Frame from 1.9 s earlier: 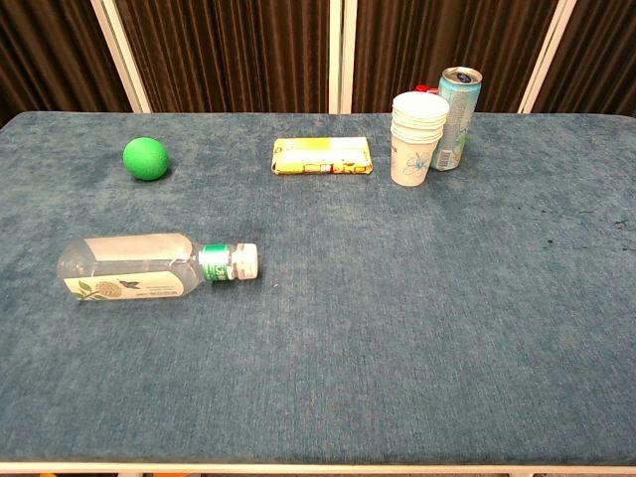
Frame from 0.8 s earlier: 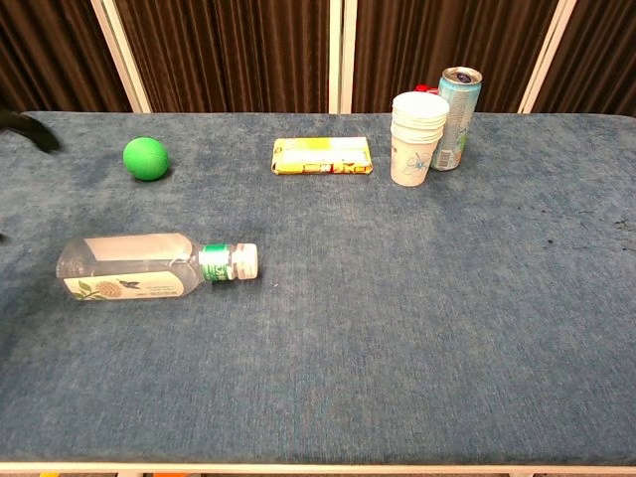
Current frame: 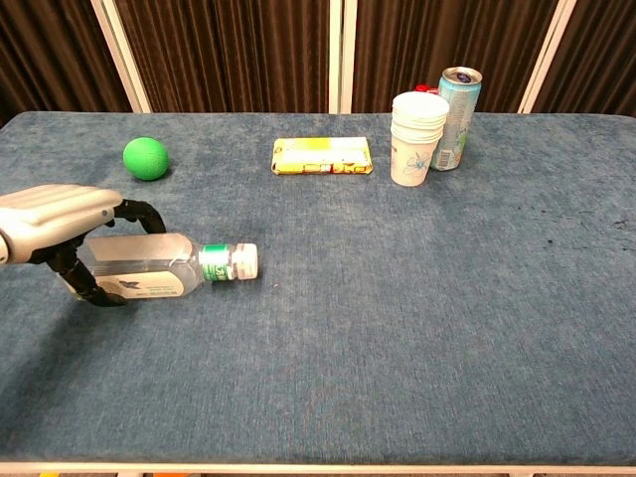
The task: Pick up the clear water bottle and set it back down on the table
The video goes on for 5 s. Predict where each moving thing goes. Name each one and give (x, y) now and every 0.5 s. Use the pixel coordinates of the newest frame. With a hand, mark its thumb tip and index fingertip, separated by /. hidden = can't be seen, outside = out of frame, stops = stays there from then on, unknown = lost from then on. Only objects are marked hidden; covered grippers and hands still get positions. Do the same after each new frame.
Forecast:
clear plastic bottle with green label: (151, 266) (156, 261) (207, 206) (296, 157) (303, 133) (304, 135) (304, 137) (306, 134) (304, 122) (309, 130) (308, 129)
white bottle cap: (249, 260) (253, 254) (312, 164) (414, 93) (424, 48) (425, 52) (426, 60) (428, 54) (429, 34) (434, 45) (433, 47)
left robot hand: (126, 302)/(163, 238) (132, 284)/(152, 235) (179, 237)/(193, 179) (253, 201)/(269, 126) (261, 178)/(273, 102) (262, 179)/(275, 103) (261, 178)/(274, 104) (263, 176)/(274, 102) (260, 165)/(271, 89) (265, 174)/(277, 98) (264, 171)/(276, 97)
right robot hand: outside outside outside (584, 79)/(556, 0) (496, 92)/(423, 29) (487, 96)/(411, 29) (483, 101)/(402, 34) (480, 95)/(399, 30) (483, 92)/(422, 7) (483, 99)/(403, 24) (481, 99)/(397, 27)

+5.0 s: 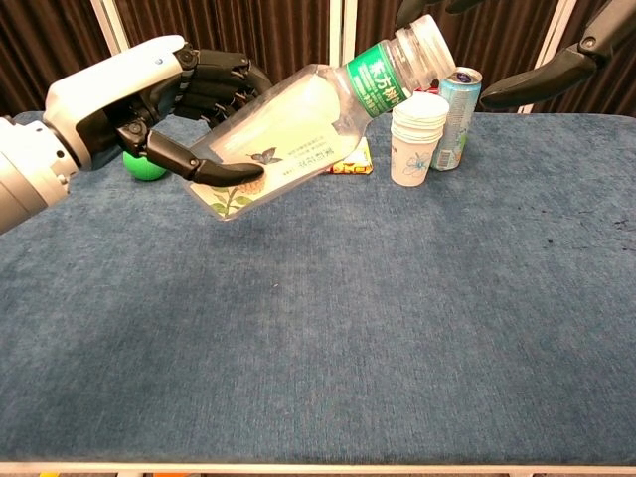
clear plastic bottle with green label: (308, 129) (307, 125) (306, 127) (305, 129) (306, 123) (308, 112) (308, 109) (306, 108) (296, 112) (267, 149) (208, 235)
white bottle cap: (433, 47) (433, 38) (432, 41) (431, 43) (433, 33) (440, 17) (439, 12) (434, 10) (443, 3) (482, 11) (526, 67)
left robot hand: (264, 171)/(276, 97) (263, 168)/(275, 92) (263, 169)/(275, 93) (262, 171)/(274, 96) (263, 166)/(272, 90) (265, 159)/(272, 80) (265, 157)/(272, 78) (262, 156)/(270, 78) (254, 158)/(262, 82) (230, 188)/(241, 119) (180, 254)/(202, 200)
right robot hand: (481, 99)/(397, 27) (488, 86)/(427, 3) (490, 92)/(412, 14) (489, 95)/(404, 19) (486, 76)/(422, 4) (465, 45)/(421, 0) (450, 34)/(415, 0) (438, 30)/(409, 0) (445, 19)/(419, 0) (487, 18)/(458, 7) (533, 91)/(499, 54)

